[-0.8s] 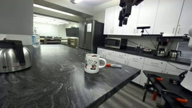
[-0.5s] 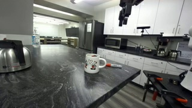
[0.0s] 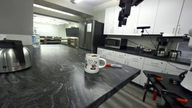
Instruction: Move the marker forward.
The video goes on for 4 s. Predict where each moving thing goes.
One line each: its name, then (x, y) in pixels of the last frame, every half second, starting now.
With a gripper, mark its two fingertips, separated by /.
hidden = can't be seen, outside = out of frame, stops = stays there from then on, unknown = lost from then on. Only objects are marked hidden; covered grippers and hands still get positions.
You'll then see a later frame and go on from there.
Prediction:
marker with orange cap: (114, 65) (114, 65) (114, 65) (114, 65) (113, 65) (110, 63) (104, 60) (97, 59) (94, 61)
gripper: (119, 27)/(123, 25) (117, 37)/(121, 36) (113, 50)/(116, 52) (110, 60)/(113, 63) (111, 65)/(113, 67) (110, 64)/(111, 65) (103, 59)/(104, 60) (96, 61)/(96, 62) (91, 58)/(93, 60)

